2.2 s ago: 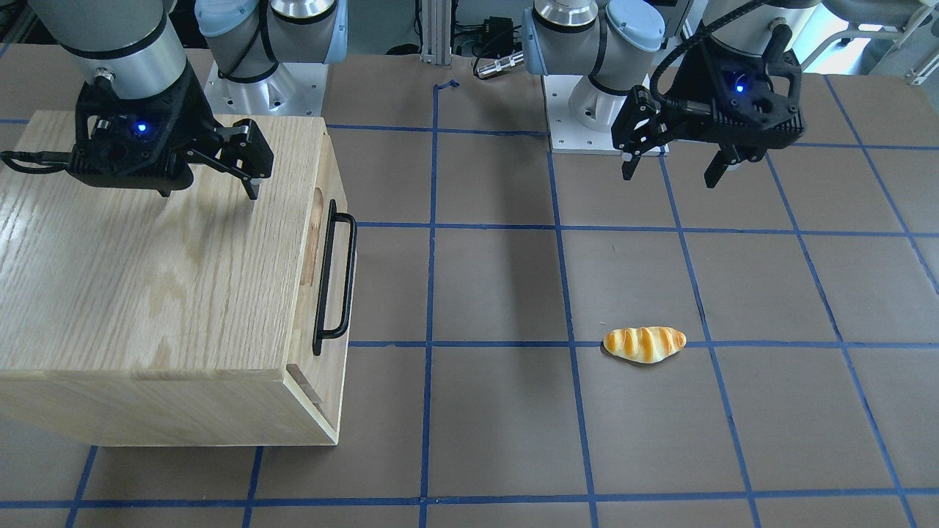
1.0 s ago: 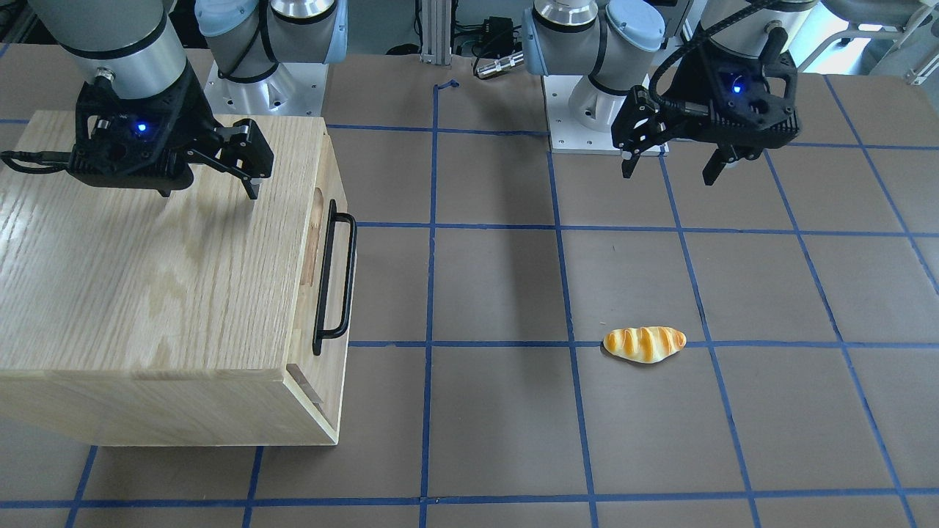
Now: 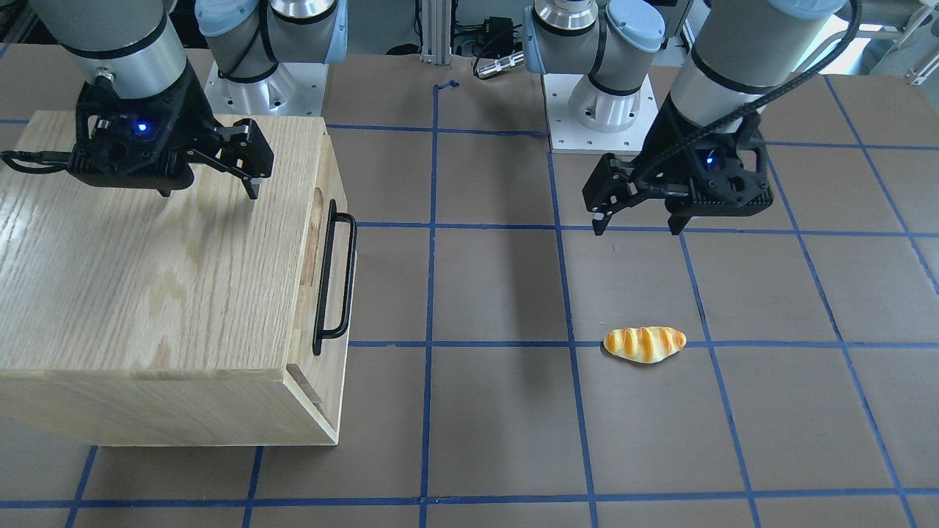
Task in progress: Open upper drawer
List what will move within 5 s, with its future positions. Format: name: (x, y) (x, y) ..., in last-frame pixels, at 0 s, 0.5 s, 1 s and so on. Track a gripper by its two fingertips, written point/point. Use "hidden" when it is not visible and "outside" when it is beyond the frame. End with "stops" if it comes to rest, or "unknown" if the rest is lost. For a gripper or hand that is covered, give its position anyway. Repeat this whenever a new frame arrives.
upper wooden drawer with black handle: (188, 270) (188, 270) (188, 270) (188, 270) (188, 270) (190, 270) (191, 270) (193, 270) (209, 270) (227, 270) (243, 270)
robot's left gripper: (672, 220)/(601, 223) (562, 258)/(494, 261) (452, 269)/(384, 265) (418, 273)/(352, 265) (414, 274)/(350, 267) (407, 272)/(344, 263) (414, 275)/(351, 263) (420, 279)/(357, 268) (434, 285)/(371, 272) (458, 292)/(395, 280) (471, 289)/(409, 279)

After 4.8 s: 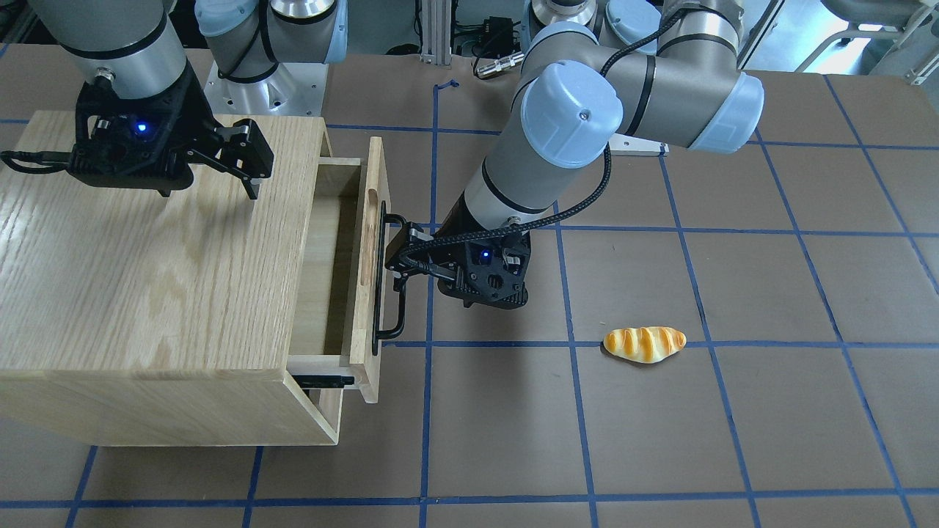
upper wooden drawer with black handle: (238, 270) (251, 270) (264, 270) (279, 270) (296, 270) (311, 270) (326, 270) (339, 270) stops
robot's left gripper: (468, 290)/(406, 280) (475, 289)/(414, 280) (493, 289)/(432, 279) (503, 288)/(442, 280) (516, 292)/(455, 286) (525, 293)/(464, 287) (545, 295)/(485, 292) (558, 288)/(498, 286) (561, 278)/(501, 277) (608, 238)/(539, 236) (701, 167)/(622, 169)

